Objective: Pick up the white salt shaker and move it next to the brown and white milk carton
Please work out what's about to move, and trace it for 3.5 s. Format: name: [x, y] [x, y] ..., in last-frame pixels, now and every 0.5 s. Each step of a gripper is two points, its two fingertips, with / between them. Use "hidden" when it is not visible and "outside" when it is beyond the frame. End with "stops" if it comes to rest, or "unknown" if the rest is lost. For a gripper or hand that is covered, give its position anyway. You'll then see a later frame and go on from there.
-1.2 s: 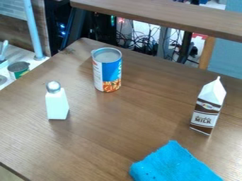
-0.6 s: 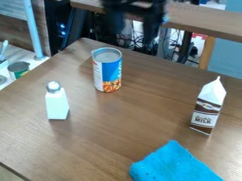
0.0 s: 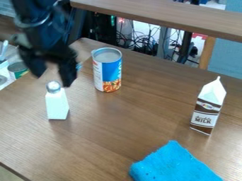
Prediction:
white salt shaker: [57, 101] [57, 101] [57, 98] [62, 96] [94, 58] [132, 12] [182, 43] [184, 76]
black robot gripper: [38, 77]/[67, 87] [21, 96]/[49, 101] [36, 100]/[62, 104] [49, 104]/[73, 107] [80, 66]/[104, 68] [117, 17]/[141, 19] [168, 48]/[188, 51] [171, 80]/[188, 86]

